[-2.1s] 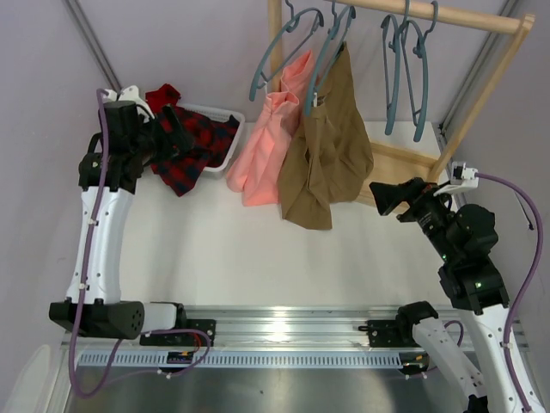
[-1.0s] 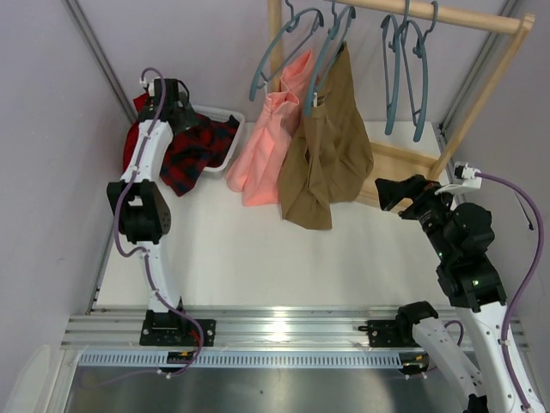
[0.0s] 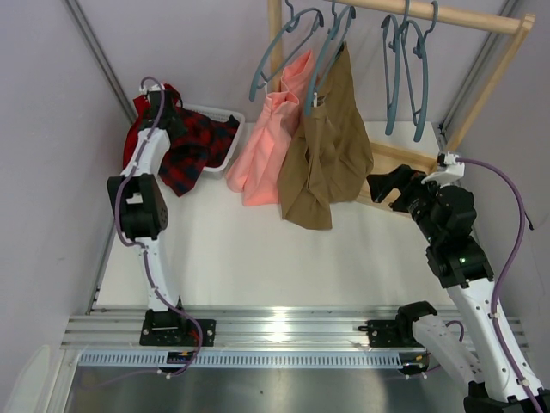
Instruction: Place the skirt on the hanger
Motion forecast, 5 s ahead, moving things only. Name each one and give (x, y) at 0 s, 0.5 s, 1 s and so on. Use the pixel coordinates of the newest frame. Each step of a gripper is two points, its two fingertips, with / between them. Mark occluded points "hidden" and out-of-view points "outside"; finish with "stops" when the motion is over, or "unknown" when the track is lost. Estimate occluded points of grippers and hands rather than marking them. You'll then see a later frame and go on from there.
red plaid skirt: (191, 147) (192, 151) (207, 196) (229, 247) (266, 271) (272, 268) (272, 271) (272, 270) (272, 269) (265, 261) (265, 261)
robot's left gripper: (178, 131)/(178, 131) (168, 66)/(168, 66) (161, 129)/(162, 130) (258, 181)/(258, 182) (303, 203)/(313, 207) (275, 211)/(305, 224) (247, 255)/(272, 267) (246, 263)/(267, 275) (253, 268)/(271, 279) (257, 265)/(257, 265) (251, 257)/(266, 266)
robot's right gripper: (370, 175)/(396, 181) (354, 175)/(377, 172) (344, 185)/(366, 179) (351, 193)/(375, 194) (359, 201)/(385, 204) (353, 203)/(379, 207) (319, 222)/(344, 223) (321, 227)/(345, 233) stops

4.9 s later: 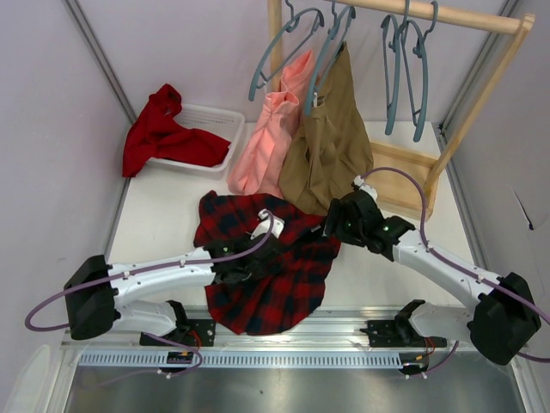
red plaid skirt: (265, 261) (265, 261) (263, 260) (260, 258) (260, 258) (260, 257) (272, 247) (288, 233) (304, 220) (316, 233) (324, 247)
robot's left gripper: (254, 258)/(261, 262) (251, 261)/(268, 272) (251, 259)/(264, 265) (254, 258)/(254, 258) (254, 239)/(254, 239) (242, 222)/(242, 222) (241, 212)/(241, 212) (237, 207)/(237, 207) (234, 168)/(234, 168) (260, 237)/(260, 237) (279, 237)/(279, 237)
robot's right gripper: (322, 230)/(343, 236) (322, 230)/(344, 237) (323, 230)/(345, 237) (322, 230)/(343, 237) (317, 227)/(335, 233) (315, 231)/(333, 236) (310, 241)/(334, 246) (328, 246)/(328, 246) (348, 181)/(348, 181) (351, 246)/(352, 246) (358, 231)/(367, 234)

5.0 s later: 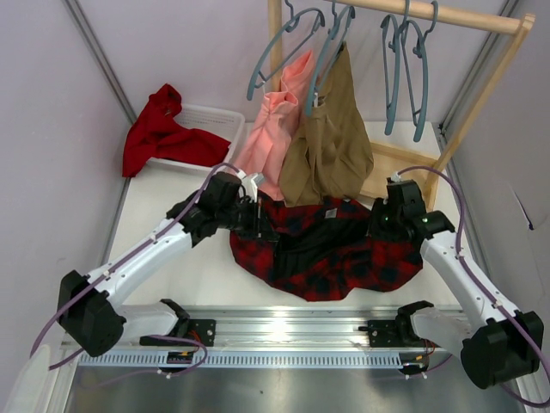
blue plastic hanger: (394, 67) (394, 67) (394, 67) (394, 67) (392, 65) (390, 63) (389, 60) (395, 64) (404, 84) (374, 180) (350, 234)
blue plastic hanger: (418, 71) (418, 71) (418, 71) (418, 71) (418, 71) (418, 71) (418, 71) (415, 71) (413, 67) stops
robot's left gripper: (278, 238)/(278, 238) (274, 229)/(274, 229) (273, 231)/(273, 231) (271, 231)/(271, 231) (270, 231)/(270, 231) (270, 231)/(270, 231) (270, 231)/(270, 231) (271, 228)/(271, 228) (272, 228)/(272, 228) (277, 221)/(277, 221) (275, 224)/(275, 224)
robot's right gripper: (360, 232)/(366, 234) (334, 224)/(358, 222) (348, 145)/(383, 147) (380, 97)/(417, 103) (381, 82)/(412, 84) (378, 87)/(395, 86) (384, 84)/(387, 84) (389, 76)/(392, 76) (401, 112)/(404, 112) (384, 199)/(386, 199) (366, 257)/(367, 256)

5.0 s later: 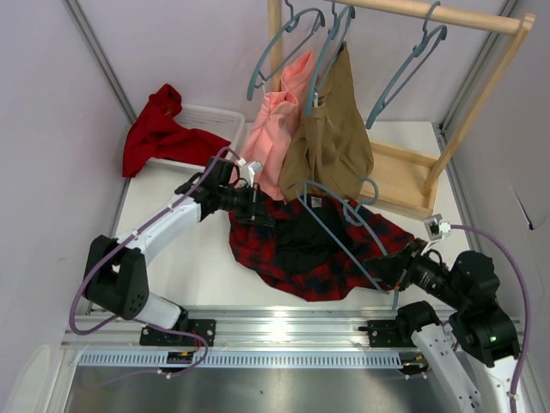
red plaid skirt: (322, 247) (321, 247) (316, 246) (311, 245) (309, 244) (309, 244) (305, 244) (294, 244) (292, 244) stops
blue plastic hanger: (350, 235) (335, 237) (325, 237) (314, 237) (312, 237) (313, 239) (317, 236) (310, 230) (303, 230) (299, 231) (294, 232)
robot's left gripper: (274, 224)/(274, 224) (266, 227)/(266, 227) (266, 218)/(266, 218) (252, 205)/(252, 205) (248, 205)/(248, 205) (246, 209)/(246, 209) (240, 204)/(240, 204) (229, 202)/(229, 202) (224, 202)/(224, 202) (222, 201)/(222, 201) (219, 201)/(219, 201)
robot's right gripper: (365, 260)/(366, 259) (352, 263)/(353, 262) (342, 262)/(343, 262) (331, 263)/(333, 262) (331, 262)/(332, 261) (335, 266)/(336, 265) (336, 265)/(337, 263) (333, 260)/(334, 259) (317, 266)/(318, 265) (306, 265)/(308, 264) (308, 259)/(310, 259)

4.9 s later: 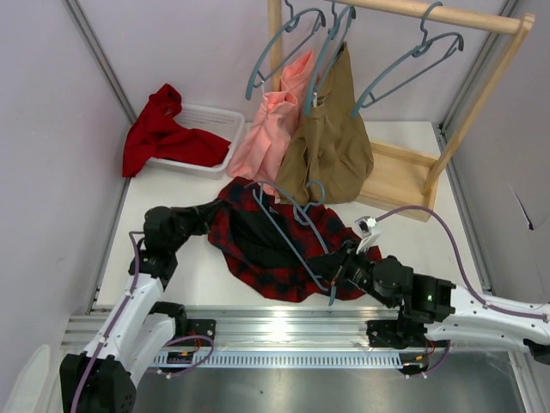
blue plastic hanger: (295, 232) (286, 232) (278, 235) (268, 239) (263, 241) (265, 242) (265, 242) (265, 242) (262, 231) (268, 215) (267, 210)
robot's left gripper: (220, 201)/(220, 201) (215, 203)/(215, 203) (214, 201)/(214, 201) (217, 200)/(217, 200) (219, 198)/(219, 198) (221, 199)/(221, 199) (223, 197)/(223, 197) (223, 194)/(223, 194) (230, 206)/(230, 206) (205, 206)/(219, 194) (208, 200)/(231, 212)
robot's right gripper: (308, 259)/(310, 259) (299, 264)/(301, 263) (291, 264)/(292, 263) (279, 268)/(281, 268) (274, 270)/(276, 269) (275, 271)/(277, 270) (274, 271)/(276, 271) (274, 272)/(276, 272) (272, 260)/(275, 260) (271, 246)/(274, 245) (283, 243)/(285, 241)

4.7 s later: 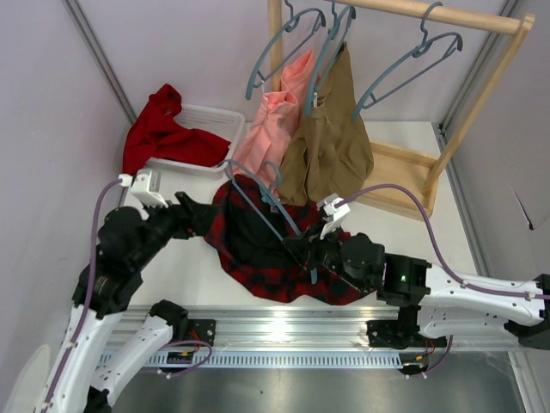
red plaid skirt: (283, 244) (283, 244) (283, 244) (283, 244) (282, 244) (280, 244) (273, 244) (267, 245) (262, 245) stops
blue plastic hanger: (272, 209) (263, 211) (255, 213) (252, 213) (248, 214) (232, 215) (219, 218) (210, 222) (205, 225) stops
robot's left gripper: (195, 206)/(220, 206) (217, 201)/(238, 216) (236, 216)/(254, 220) (265, 219)/(279, 216) (277, 211)/(277, 211) (256, 212)/(256, 212) (246, 214)/(246, 213) (232, 220)/(232, 220) (229, 223)/(229, 222) stops
robot's right gripper: (284, 240)/(286, 239) (276, 244)/(278, 242) (264, 238)/(267, 237) (263, 240)/(265, 239) (267, 242)/(269, 240) (289, 257)/(305, 250) (291, 274)/(315, 265) (277, 270)/(300, 259) (259, 274)/(281, 261) (270, 275)/(277, 271) (276, 250)/(276, 250)

